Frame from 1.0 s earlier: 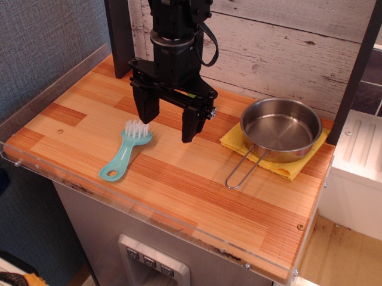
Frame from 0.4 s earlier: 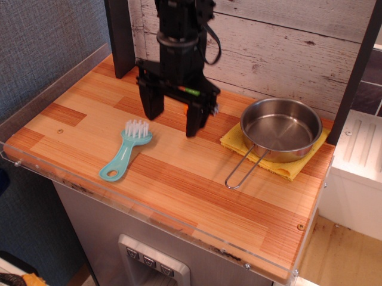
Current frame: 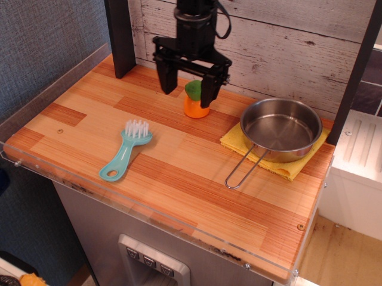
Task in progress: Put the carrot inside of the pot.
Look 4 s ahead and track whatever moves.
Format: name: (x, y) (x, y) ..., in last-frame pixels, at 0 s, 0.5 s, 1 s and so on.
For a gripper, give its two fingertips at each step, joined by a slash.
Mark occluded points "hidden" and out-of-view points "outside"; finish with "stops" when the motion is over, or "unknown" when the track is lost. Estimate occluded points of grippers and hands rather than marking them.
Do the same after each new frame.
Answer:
orange toy carrot with green top: (197, 101) (197, 101) (196, 102) (231, 87) (278, 102) (283, 106) (275, 127) (268, 127) (266, 127)
black robot gripper: (169, 92)/(205, 107) (182, 91)/(214, 103) (182, 99)/(206, 108) (215, 85)/(242, 96) (260, 98)/(289, 112) (266, 99)/(295, 113) (242, 98)/(277, 114) (194, 81)/(232, 99) (148, 86)/(185, 105)

